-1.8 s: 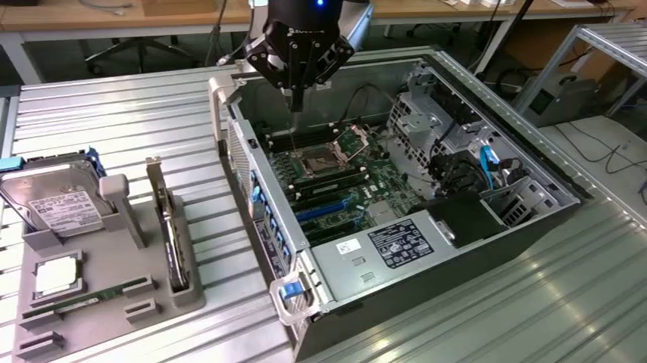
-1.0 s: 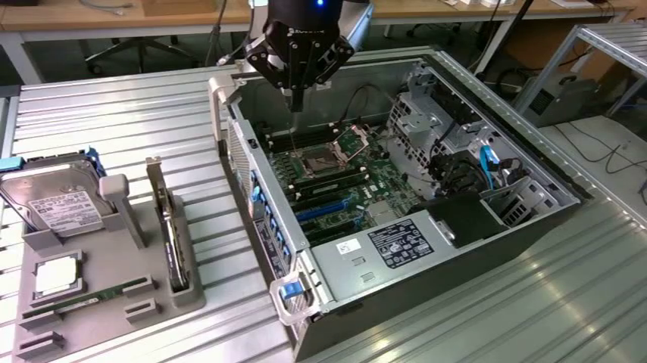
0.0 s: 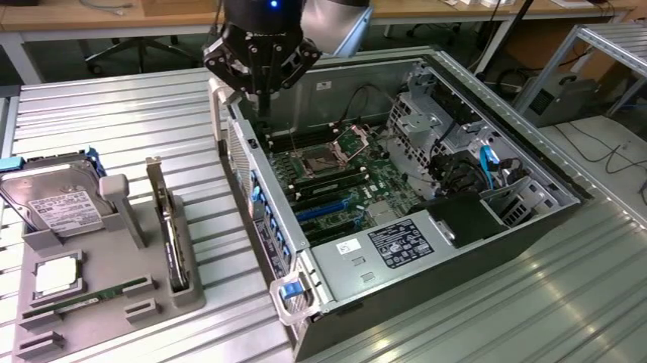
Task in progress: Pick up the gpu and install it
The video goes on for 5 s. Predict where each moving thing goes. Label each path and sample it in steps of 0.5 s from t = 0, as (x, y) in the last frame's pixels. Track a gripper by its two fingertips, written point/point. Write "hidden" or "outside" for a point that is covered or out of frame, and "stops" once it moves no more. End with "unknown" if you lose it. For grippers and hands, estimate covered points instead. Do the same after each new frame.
black two-finger gripper: (261, 116)/(267, 116) (249, 119)/(255, 118) (237, 121)/(243, 121) (225, 124)/(231, 123) (213, 127)/(220, 126) (195, 130)/(203, 129) (177, 134)/(185, 133) (158, 137)/(167, 136) (142, 140)/(151, 139) (139, 142)/(148, 141) (137, 146)/(146, 145)

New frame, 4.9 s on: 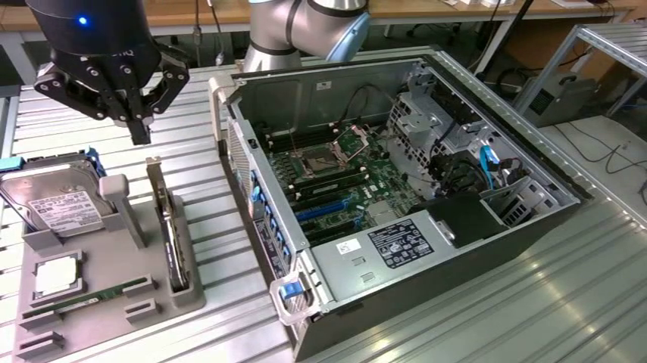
black two-finger gripper: (137, 144)/(147, 143) (134, 156)/(144, 154) (131, 166)/(142, 164) (131, 180)/(142, 178) (132, 190)/(143, 188) (132, 198)/(144, 196) (132, 198)/(144, 196) (131, 198)/(145, 195) (122, 199)/(154, 193) (118, 202)/(160, 194) (121, 208)/(163, 200)

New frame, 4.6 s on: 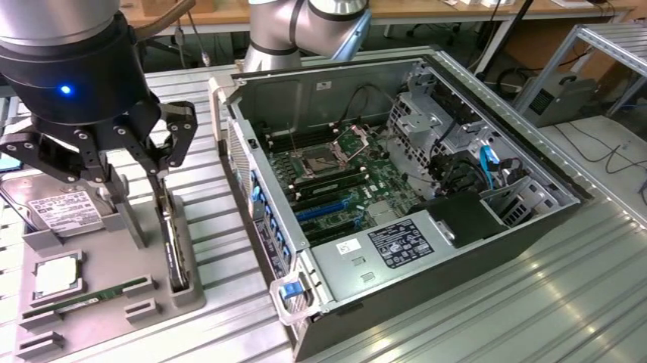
black two-finger gripper: (118, 203)/(161, 195) (121, 209)/(163, 201) (124, 216)/(165, 208) (128, 221)/(167, 214) (130, 225)/(168, 218) (133, 229)/(170, 222) (134, 229)/(171, 222) (135, 229)/(172, 222) (136, 229)/(172, 222) stops

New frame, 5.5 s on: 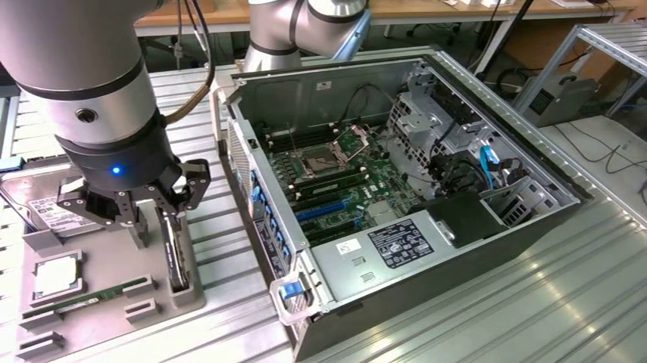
black two-finger gripper: (143, 234)/(177, 228) (144, 236)/(178, 229) (146, 237)/(180, 231) (148, 239)/(181, 232) (150, 240)/(182, 233) (151, 243)/(184, 236) (153, 246)/(185, 239) stops

